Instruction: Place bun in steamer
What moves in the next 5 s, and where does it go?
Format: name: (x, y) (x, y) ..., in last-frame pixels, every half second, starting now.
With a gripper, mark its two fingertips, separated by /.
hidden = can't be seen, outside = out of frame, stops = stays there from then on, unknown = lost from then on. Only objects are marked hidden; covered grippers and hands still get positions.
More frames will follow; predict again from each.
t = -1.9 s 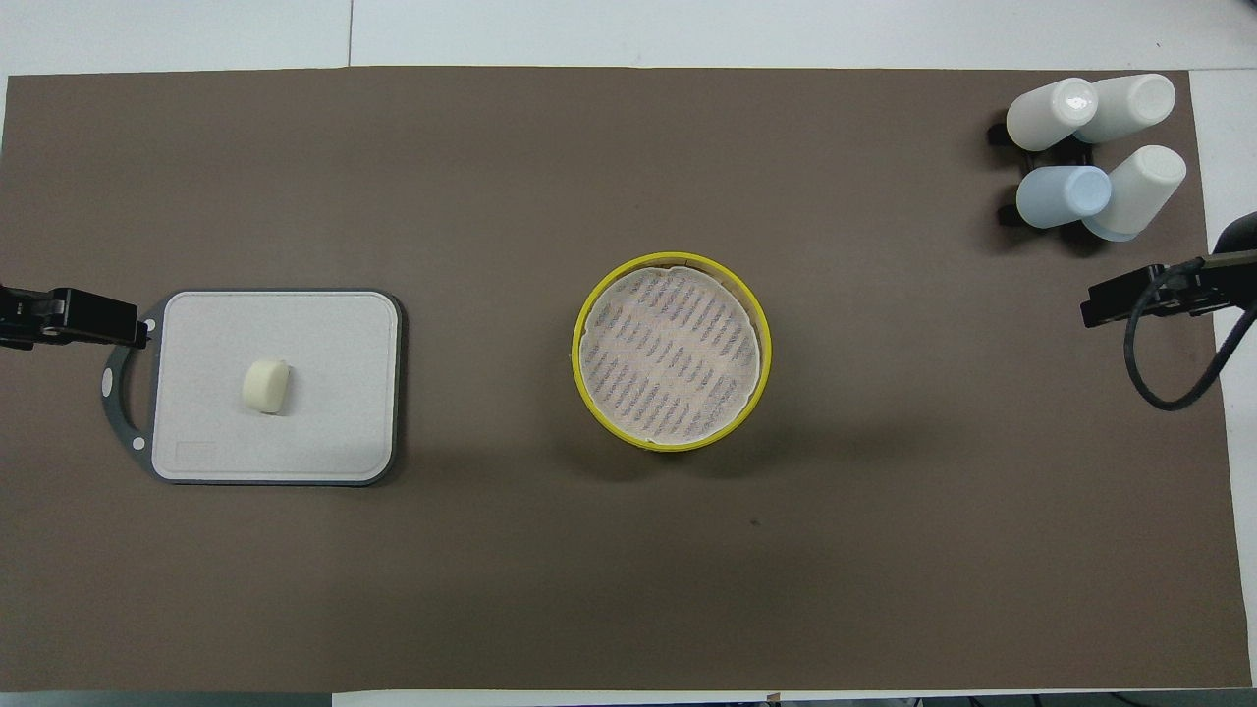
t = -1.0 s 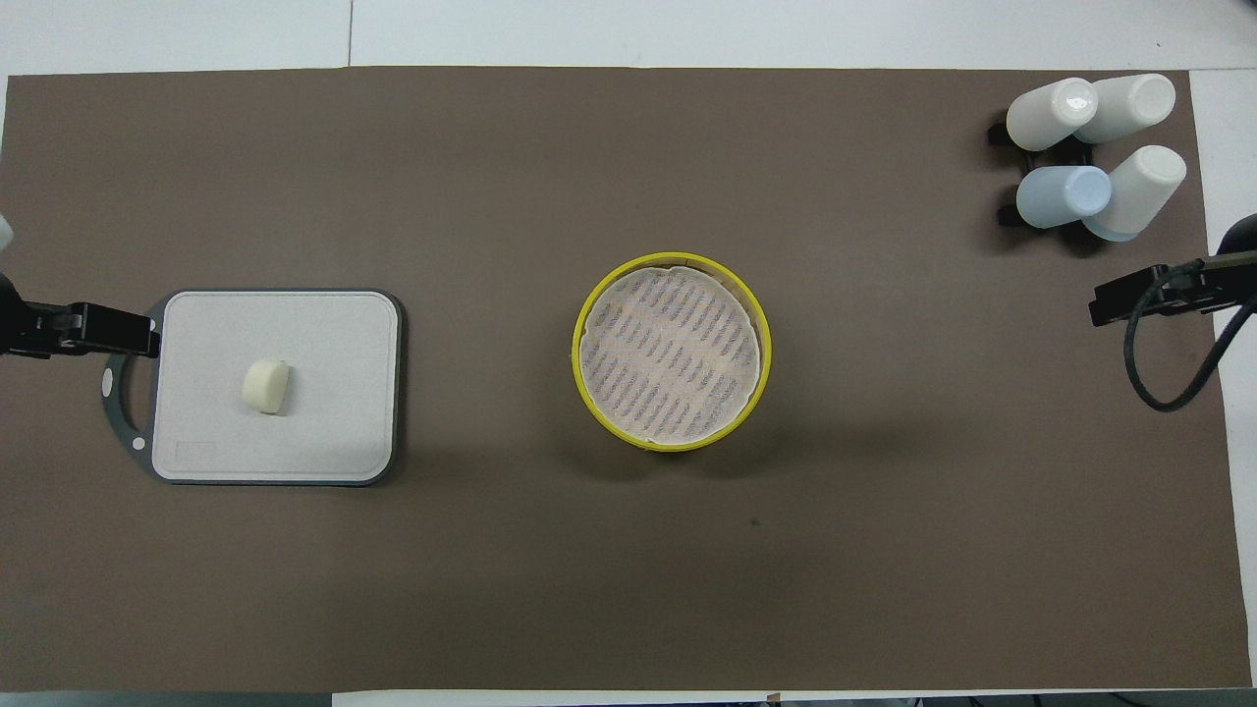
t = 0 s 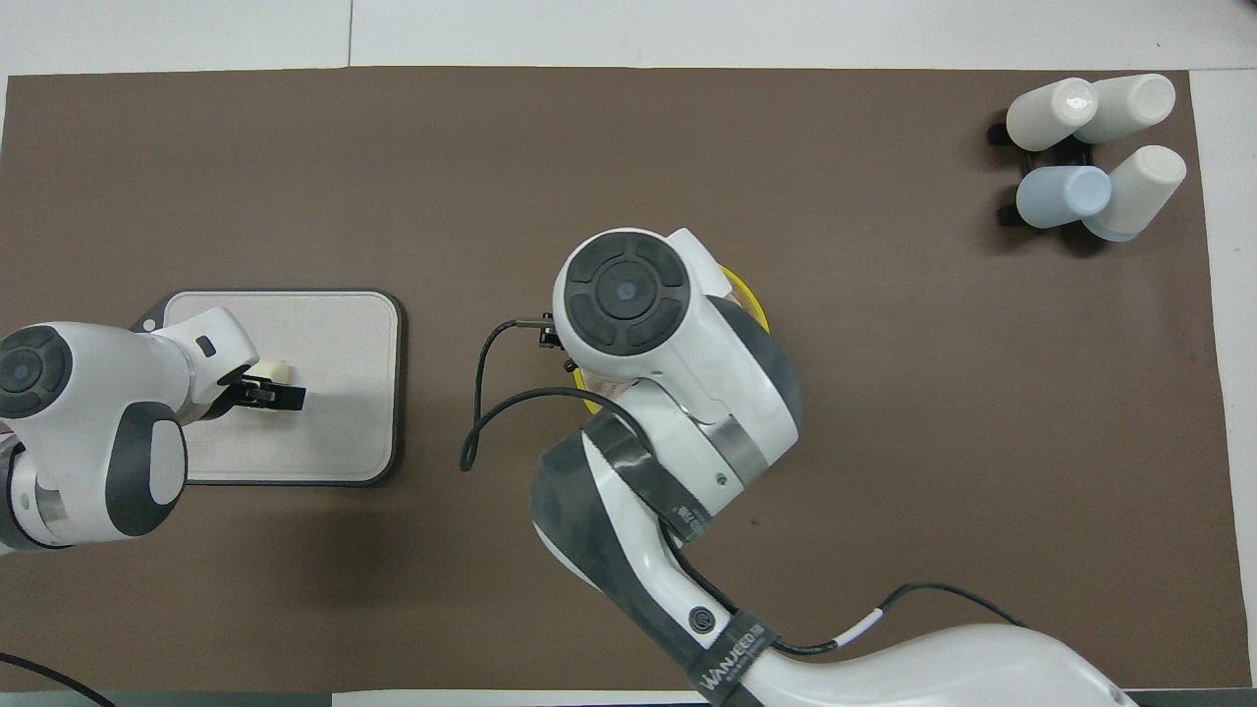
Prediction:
white bun: (267, 385) (262, 381) (221, 360) (182, 322) (401, 306) hidden hidden (656, 344) (656, 344) hidden hidden
yellow-rimmed steamer lid: (672, 352) (672, 352) (690, 340) (800, 266) (1015, 173) (1081, 170) (1072, 183) (1069, 185) (874, 255) (705, 346) (676, 348)
robot's left gripper: (292, 392)/(225, 381) (275, 387)/(256, 383) (237, 356)/(219, 354) (170, 328)/(148, 328) (396, 283)/(374, 289) (651, 333)/(633, 339) (672, 336)/(635, 349) (588, 305)/(515, 336) (262, 300)/(168, 322) (199, 346)/(98, 356) (185, 351)/(80, 356)
robot's right gripper: (658, 350)/(578, 340) (618, 354)/(548, 344) (587, 341)/(575, 340) (698, 253)/(690, 254) (949, 165)/(940, 166) (997, 180)/(988, 181) (988, 191)/(980, 192) (984, 192)/(976, 193) (792, 227)/(783, 226) (613, 328)/(605, 326) (579, 336)/(572, 335)

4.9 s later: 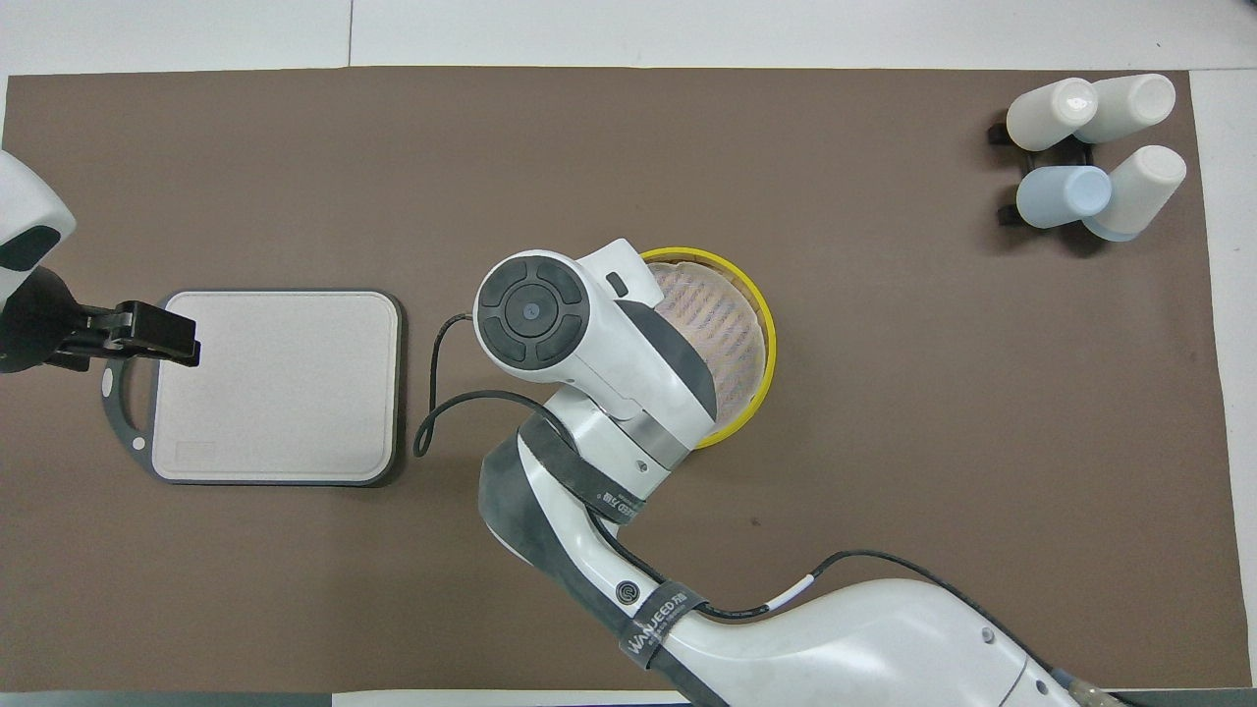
robot's left gripper: (187, 351)/(82, 357) (175, 349)/(70, 356) (169, 341)/(64, 348) (165, 331)/(59, 338) (170, 327)/(63, 334) stops
robot's right gripper: (580, 336)/(573, 335) (583, 336)/(576, 334) (569, 328)/(562, 326) (571, 324)/(563, 322) (583, 313)/(576, 311) (577, 317)/(570, 316) (579, 317)/(572, 315) (578, 319)/(571, 318) (575, 327)/(568, 326) (580, 331)/(565, 328) (627, 318)/(550, 303)

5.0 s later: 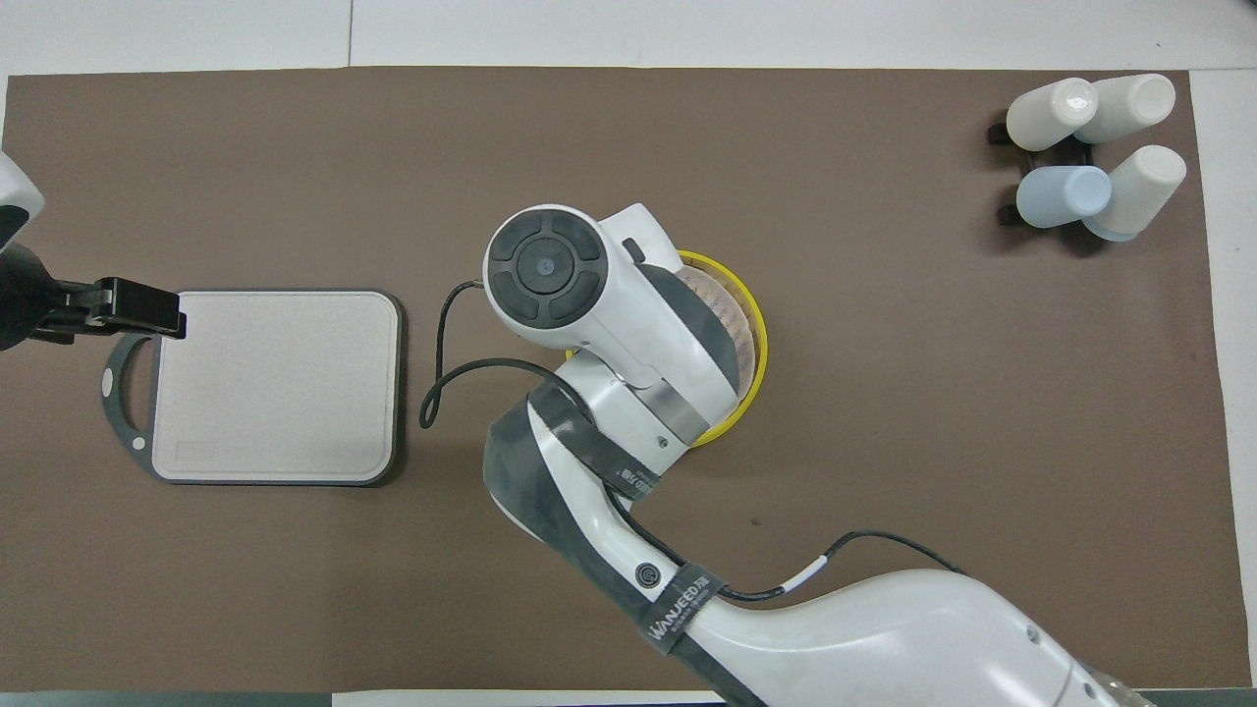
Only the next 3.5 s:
robot's right gripper: (627, 318)/(550, 303) (891, 234)/(790, 245) (1122, 252)/(1018, 259) (1163, 247)/(1060, 246) (1178, 247)/(1076, 243) (1193, 272)/(1089, 272) (1208, 279)/(1105, 278) (1211, 278)/(1107, 280)

